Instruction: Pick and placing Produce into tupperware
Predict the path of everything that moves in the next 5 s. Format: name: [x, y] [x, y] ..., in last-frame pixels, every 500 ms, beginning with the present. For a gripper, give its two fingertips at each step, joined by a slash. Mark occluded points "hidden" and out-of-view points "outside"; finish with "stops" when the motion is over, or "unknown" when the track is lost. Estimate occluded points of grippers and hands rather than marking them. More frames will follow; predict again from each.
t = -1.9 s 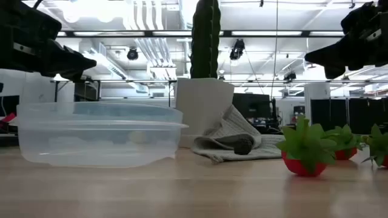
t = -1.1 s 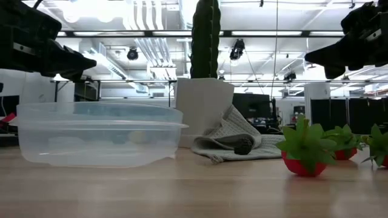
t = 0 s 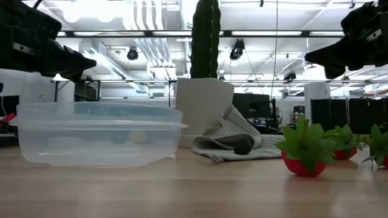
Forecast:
robot's left gripper: [91, 72]/[91, 72] [91, 72]/[91, 72] [91, 72]/[91, 72] [91, 72]/[91, 72] [93, 61]/[93, 61] [95, 54]/[95, 54] [97, 53]/[97, 53] stops
robot's right gripper: [305, 59]/[305, 59] [305, 59]/[305, 59] [305, 59]/[305, 59] [305, 59]/[305, 59] [305, 54]/[305, 54] outside outside [323, 9]/[305, 18] [294, 12]/[279, 19] [348, 21]/[324, 26] [342, 68]/[322, 70]

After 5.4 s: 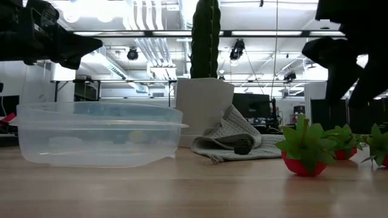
red toy strawberry with green leaves: [343, 144] [343, 144] [343, 144] [343, 144] [344, 144] [339, 144] [333, 144] stops
robot's right gripper: [347, 109]/[328, 106] [354, 128]/[335, 123] [355, 130]/[338, 127] [357, 132]/[342, 130] [352, 136]/[346, 135] [353, 137]/[353, 137] [342, 119]/[342, 119] [344, 99]/[340, 99] [353, 100]/[328, 93] [356, 116]/[337, 111] [355, 139]/[339, 132]

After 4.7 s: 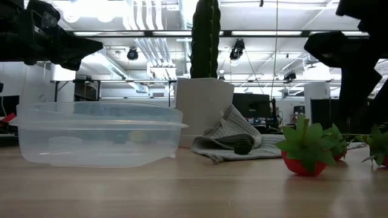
red toy strawberry with green leaves: [333, 144] [333, 144] [332, 144] [335, 141] [339, 139] [284, 84] [212, 52] [170, 75] [151, 108] [155, 127] [163, 138]
robot's right gripper: [355, 129]/[338, 122] [353, 139]/[338, 133] [342, 141]/[332, 136] [344, 142]/[337, 139] [338, 134]/[338, 134] [288, 72]/[288, 72] [200, 27]/[200, 27] [167, 49]/[167, 49] [143, 102]/[143, 102] [151, 107]/[151, 107] [150, 105]/[150, 105]

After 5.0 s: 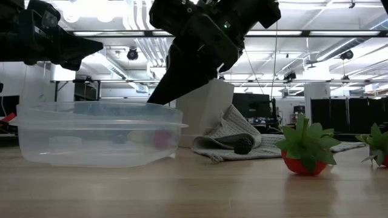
dark toy blackberry: [242, 147] [242, 147] [242, 147] [242, 147] [242, 147] [242, 147] [242, 147] [242, 147] [239, 145] [231, 143] [206, 146]
robot's right gripper: [150, 105]/[150, 105] [217, 67]/[211, 69] [246, 102]/[234, 103] [244, 115]/[232, 115] [243, 122]/[232, 121] [246, 143]/[230, 140] [248, 150]/[233, 147] [247, 152]/[235, 148] [246, 152]/[241, 150] [245, 144]/[240, 143] [214, 93]/[214, 93]

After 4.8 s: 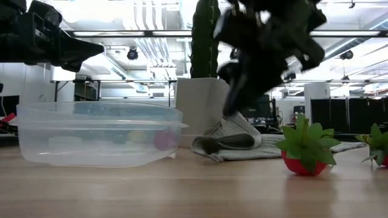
dark toy blackberry: [210, 145] [200, 148] [192, 150] [192, 150] [192, 150] [192, 150] [192, 138] [193, 118] [194, 98] [176, 97] [155, 108]
robot's right gripper: [228, 114]/[225, 114] [218, 94]/[216, 94] [208, 122]/[200, 124] [201, 146]/[196, 145] [187, 144]/[185, 144] [187, 153]/[185, 152] [190, 156]/[189, 155] [199, 156]/[197, 155] [203, 116]/[201, 117] [169, 75]/[169, 78] [152, 115]/[152, 115]

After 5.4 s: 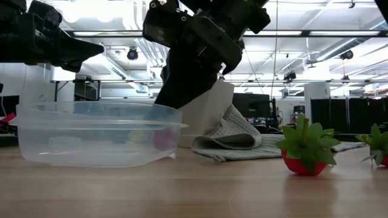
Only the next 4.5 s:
dark toy blackberry: [157, 115] [159, 116] [159, 116] [153, 144] [155, 144] stops
robot's right gripper: [152, 119]/[151, 120] [154, 121]/[153, 121] [154, 120]/[153, 120] [154, 115]/[152, 116] [208, 50]/[203, 57] [305, 36]/[283, 42] [332, 87]/[308, 85] [344, 103]/[315, 99] [337, 132]/[311, 125] [336, 139]/[311, 132]

